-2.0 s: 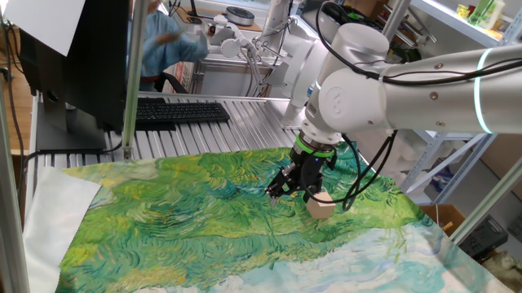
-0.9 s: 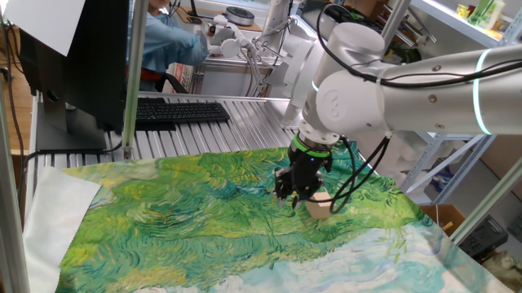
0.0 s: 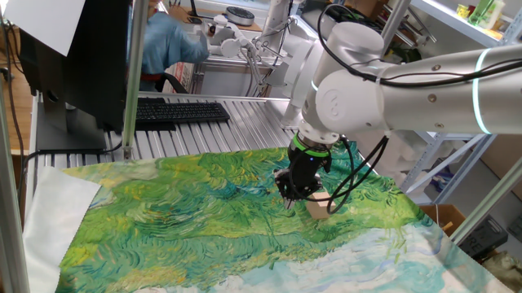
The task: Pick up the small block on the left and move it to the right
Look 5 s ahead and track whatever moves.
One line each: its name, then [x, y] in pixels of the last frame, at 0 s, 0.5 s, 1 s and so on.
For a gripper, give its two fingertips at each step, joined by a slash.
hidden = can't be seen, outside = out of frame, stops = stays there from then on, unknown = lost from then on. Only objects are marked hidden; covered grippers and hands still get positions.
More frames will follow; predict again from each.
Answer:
gripper: [286, 208]/[286, 208] [286, 208]/[286, 208] [296, 207]/[296, 207] [303, 200]/[303, 200] [311, 190]/[311, 190] [318, 186]/[318, 186] [323, 181]/[323, 181] [327, 181]/[327, 181] [330, 177]/[330, 177] stops

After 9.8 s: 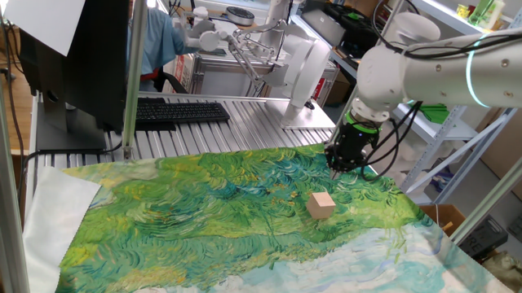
gripper: [332, 176]/[332, 176] [341, 169]/[341, 169] [344, 168]/[344, 168] [344, 171]/[344, 171] [345, 175]/[345, 175] [342, 178]/[342, 178] [335, 185]/[335, 185] [332, 187]/[332, 187] [328, 192]/[328, 192] stops

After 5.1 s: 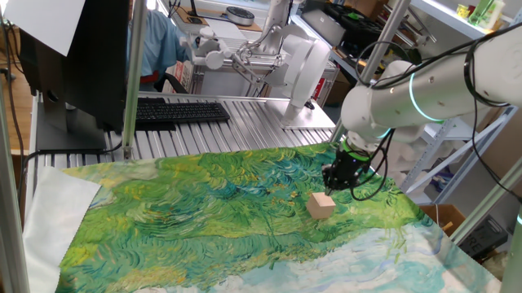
gripper: [326, 193]/[326, 193] [323, 193]/[328, 195] [320, 191]/[332, 196] [314, 189]/[340, 195] [314, 190]/[341, 193] [314, 196]/[340, 195] stops

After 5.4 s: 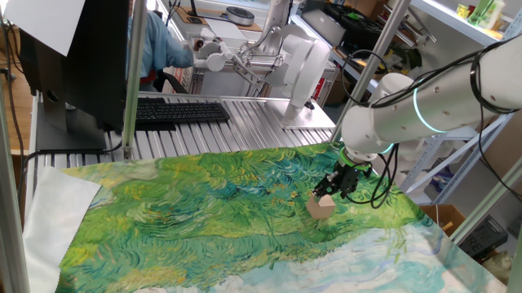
gripper: [315, 200]/[340, 197] [315, 200]/[340, 196] [315, 200]/[340, 196] [315, 200]/[340, 197] [313, 204]/[337, 200] [312, 205]/[337, 202] [314, 207]/[333, 205] [316, 207]/[330, 206] [316, 206]/[331, 204] [320, 200]/[334, 199] [319, 199]/[334, 197]

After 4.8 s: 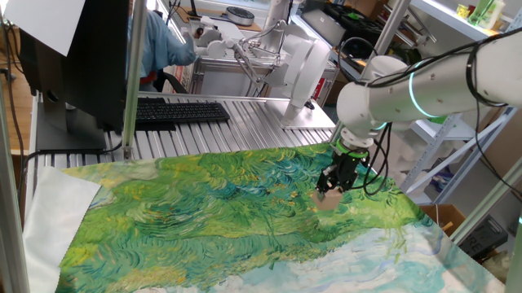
small wooden block: [327, 198] [323, 199] [316, 204] stops
gripper: [320, 199]/[335, 197] [315, 201]/[330, 200] [308, 205]/[324, 204] stops

